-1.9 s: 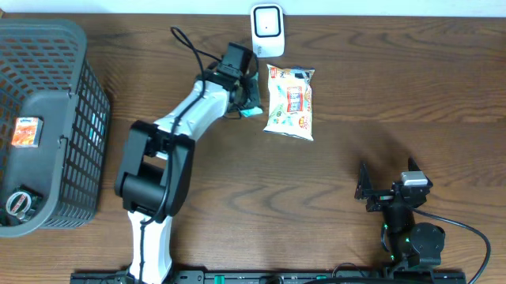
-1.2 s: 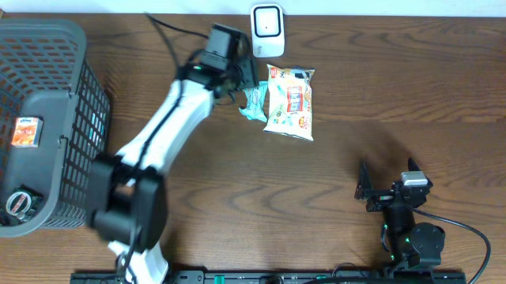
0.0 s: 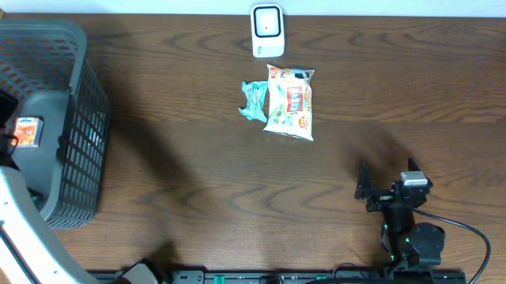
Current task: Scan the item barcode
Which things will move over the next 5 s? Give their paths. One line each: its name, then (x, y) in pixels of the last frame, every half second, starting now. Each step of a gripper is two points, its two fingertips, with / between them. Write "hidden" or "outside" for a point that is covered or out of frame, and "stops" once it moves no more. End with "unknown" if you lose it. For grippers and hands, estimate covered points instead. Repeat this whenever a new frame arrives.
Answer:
orange tissue pack: (27, 132) (27, 132) hidden hidden hidden hidden hidden (85, 28) hidden hidden hidden
robot's left gripper: outside (3, 124)/(26, 107) (11, 138)/(35, 128) (21, 132)/(43, 126) (26, 135)/(41, 132) (29, 135)/(31, 135) (4, 84)/(5, 82) (61, 31)/(63, 30) (188, 39)/(190, 39) (223, 78)/(225, 77) (221, 91)/(222, 91)

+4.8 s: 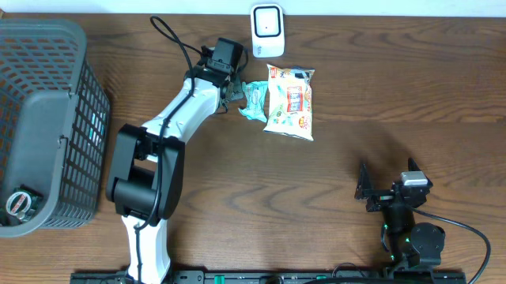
robot's left gripper: (221, 89)/(223, 89) (218, 91)/(224, 90) (218, 91)/(224, 90) (212, 87)/(217, 86) (218, 92)/(221, 92) (231, 93)/(232, 93) (225, 79)/(227, 79) (128, 20)/(148, 16) outside outside (20, 97)/(38, 87)

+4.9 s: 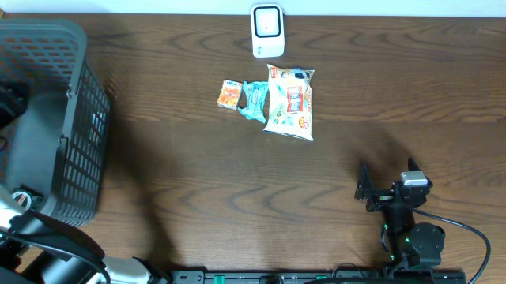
teal tissue pack: (94, 129) (94, 129) (94, 129) (94, 129) (86, 135) (78, 137) (65, 125) (58, 120) (58, 124) hidden hidden
robot's left gripper: (14, 96)/(30, 86) (31, 114)/(50, 105) (50, 126)/(72, 114) (63, 128)/(86, 116) (74, 127)/(95, 118) (71, 128)/(81, 123) (49, 123)/(61, 116) (41, 127)/(59, 115) (46, 132)/(63, 115) (51, 125)/(63, 109) (60, 114)/(61, 112)

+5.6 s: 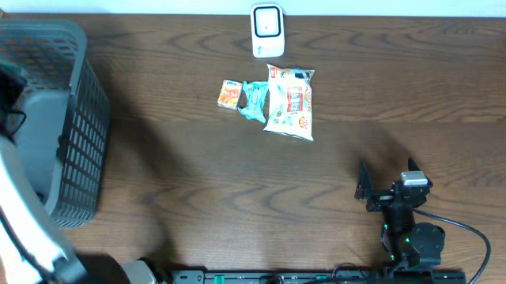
teal tissue pack: (11, 71) (95, 82) (180, 92) hidden (203, 91) stops
robot's left gripper: (5, 79)/(6, 76) (136, 55)/(138, 55) (212, 95)/(215, 95) (211, 92)/(214, 92) (203, 84)/(206, 85) (204, 85)/(208, 86) (199, 83)/(206, 85) (202, 84)/(212, 86) (188, 74)/(200, 77) (80, 33)/(115, 29) outside

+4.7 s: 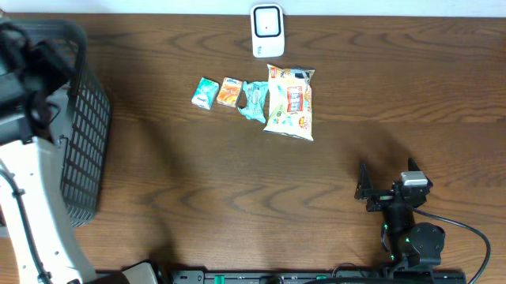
robot's left gripper: (20, 77)/(50, 57) outside outside/(6, 157) (1, 203)/(13, 170) (6, 214)/(19, 181) (9, 223)/(23, 190) (19, 207)/(34, 179) (21, 198)/(35, 172) (12, 197)/(22, 170) (12, 196)/(21, 172) outside/(3, 128)

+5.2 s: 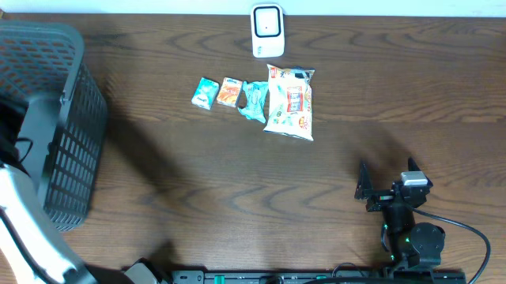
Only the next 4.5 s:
dark green packet with round label: hidden (36, 55) (183, 55) (227, 107) (227, 128) stops
robot's left gripper: outside/(11, 92) (35, 69)/(54, 48) (181, 68)/(203, 59) (218, 119)/(240, 116) (212, 117)/(240, 115) (166, 83)/(197, 76) (110, 85)/(146, 68) stops
robot's right gripper: (364, 162)/(407, 159) (364, 162)/(407, 159) (364, 162)/(407, 159) (364, 162)/(407, 159) (364, 162)/(407, 159) (364, 162)/(407, 159) (364, 162)/(407, 159) (364, 162)/(407, 159) (368, 161)/(412, 160) (409, 155)/(467, 159)

